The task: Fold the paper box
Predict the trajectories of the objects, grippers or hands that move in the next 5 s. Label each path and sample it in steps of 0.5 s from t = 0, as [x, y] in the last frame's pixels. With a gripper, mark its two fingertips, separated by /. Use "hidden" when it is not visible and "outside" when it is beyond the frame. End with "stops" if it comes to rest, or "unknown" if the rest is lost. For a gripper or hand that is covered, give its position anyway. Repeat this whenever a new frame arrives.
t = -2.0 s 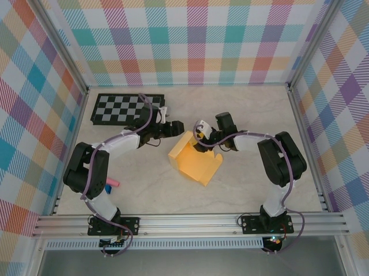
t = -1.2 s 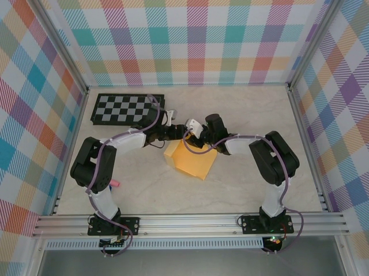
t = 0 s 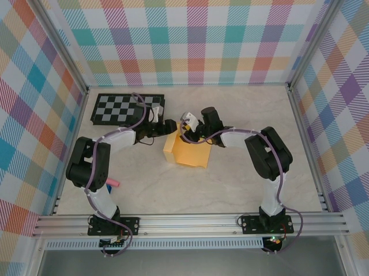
yellow paper box: [187, 147] [186, 144] [186, 144] [186, 144] [187, 145] [189, 149] [194, 157] [197, 160] [196, 159] [190, 162] [189, 163]
robot's left gripper: [166, 129]/[176, 127] [163, 123]/[173, 120] [162, 125]/[177, 124] [172, 120]/[188, 124] [172, 128]/[185, 134] [178, 134]/[186, 142] [185, 141]/[190, 149] [186, 138]/[191, 146] [188, 128]/[197, 131] [194, 132]/[200, 134] [194, 136]/[199, 137]
robot's right gripper: [179, 135]/[183, 129] [179, 130]/[184, 124] [199, 142]/[204, 137] [204, 150]/[211, 147] [200, 155]/[208, 150] [198, 154]/[205, 148] [197, 151]/[202, 144] [200, 150]/[205, 145] [198, 147]/[204, 142] [194, 149]/[198, 144] [191, 151]/[196, 145]

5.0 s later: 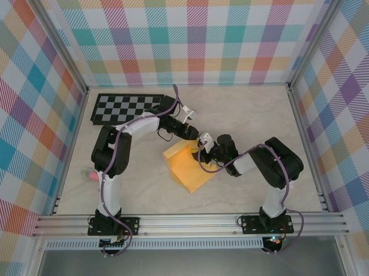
robot's left gripper: [194, 135]/[199, 137] [194, 139]/[198, 141] [193, 140]/[198, 141] [182, 139]/[189, 140] [184, 140]/[191, 140] [186, 140]/[192, 140] stops
robot's right gripper: [191, 151]/[196, 145] [189, 150]/[194, 144] [189, 145]/[191, 143] [190, 143]/[192, 141] [192, 140]/[193, 140] [192, 141]/[197, 138] [195, 141]/[196, 140] [196, 145]/[203, 140] [196, 142]/[203, 137] [193, 139]/[196, 138] [193, 139]/[196, 138]

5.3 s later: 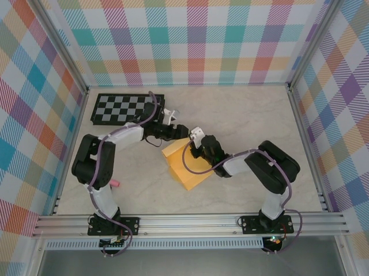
yellow paper box: [187, 162] [200, 160] [205, 159] [200, 161] [199, 161] [199, 161] [199, 161] [198, 160] [195, 155] [191, 147] [192, 151]
robot's left gripper: [181, 137]/[190, 135] [149, 118]/[161, 114] [144, 139]/[156, 134] [145, 139]/[157, 134] [152, 137]/[164, 135] [165, 147]/[178, 148] [169, 148]/[182, 148] [167, 147]/[180, 147] [152, 139]/[166, 138] [146, 142]/[160, 139] [133, 152]/[151, 146]
robot's right gripper: [191, 139]/[192, 138] [186, 136]/[187, 133] [197, 151]/[197, 148] [197, 152]/[196, 145] [207, 139]/[211, 133] [213, 169]/[222, 179] [208, 168]/[212, 182] [203, 171]/[206, 177] [209, 171]/[209, 172] [211, 158]/[211, 158] [208, 166]/[216, 164]

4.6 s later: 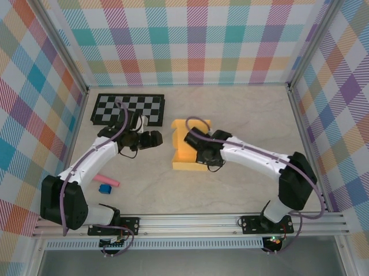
yellow paper box: [191, 146] [192, 152] [193, 157] [194, 161] [191, 160] [190, 159] [189, 158] [188, 155] [187, 152] [194, 149] [200, 149]
robot's left gripper: [145, 144]/[160, 141] [133, 151]/[151, 145] [142, 143]/[159, 142] [143, 142]/[159, 140] [137, 146]/[153, 141] [136, 149]/[152, 143] [148, 134]/[162, 136] [143, 139]/[159, 140] [134, 143]/[151, 139] [133, 146]/[150, 141] [133, 150]/[150, 144]
robot's right gripper: [209, 158]/[210, 158] [208, 165]/[217, 163] [205, 170]/[213, 157] [206, 148]/[214, 143] [212, 165]/[220, 163] [210, 157]/[218, 153] [203, 156]/[208, 153] [199, 157]/[201, 156] [202, 154]/[203, 154] [207, 155]/[208, 154] [215, 157]/[218, 156]

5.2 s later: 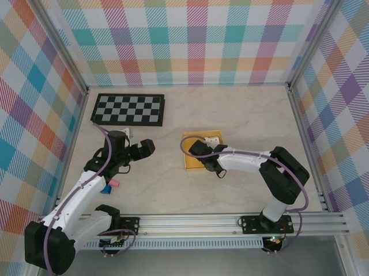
yellow paper box: [202, 151] [202, 151] [202, 151] [202, 151] [201, 151] [198, 152] [196, 149] stops
robot's left gripper: [134, 150]/[151, 145] [141, 147]/[157, 144] [160, 155]/[174, 161] [173, 143]/[184, 150] [180, 142]/[188, 147] [181, 140]/[186, 144] [176, 137]/[184, 141] [174, 141]/[181, 145] [175, 137]/[179, 141] [177, 138]/[181, 142] [180, 144]/[184, 147]
robot's right gripper: [216, 159]/[221, 158] [222, 158]/[231, 158] [223, 146]/[230, 144] [221, 143]/[225, 140] [215, 144]/[221, 141] [215, 147]/[219, 145] [214, 147]/[215, 146] [216, 147]/[217, 147] [213, 148]/[215, 147] [212, 147]/[214, 147] [209, 148]/[211, 147]

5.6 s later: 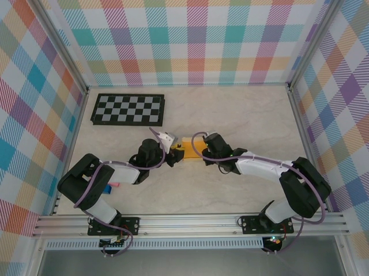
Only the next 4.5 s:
robot's left gripper: [181, 146]/[185, 149] [173, 144]/[180, 149] [157, 136]/[166, 139] [156, 133]/[164, 134] [168, 126]/[176, 128] [174, 134]/[182, 136] [176, 141]/[183, 143] [174, 149]/[181, 152] [170, 144]/[178, 147] [174, 142]/[183, 144]
robot's right gripper: [206, 153]/[208, 152] [212, 159]/[217, 157] [226, 152]/[234, 152] [218, 127]/[227, 128] [215, 132]/[225, 132] [214, 139]/[223, 139] [213, 145]/[222, 144] [213, 152]/[222, 152] [213, 151]/[222, 151] [212, 147]/[221, 147]

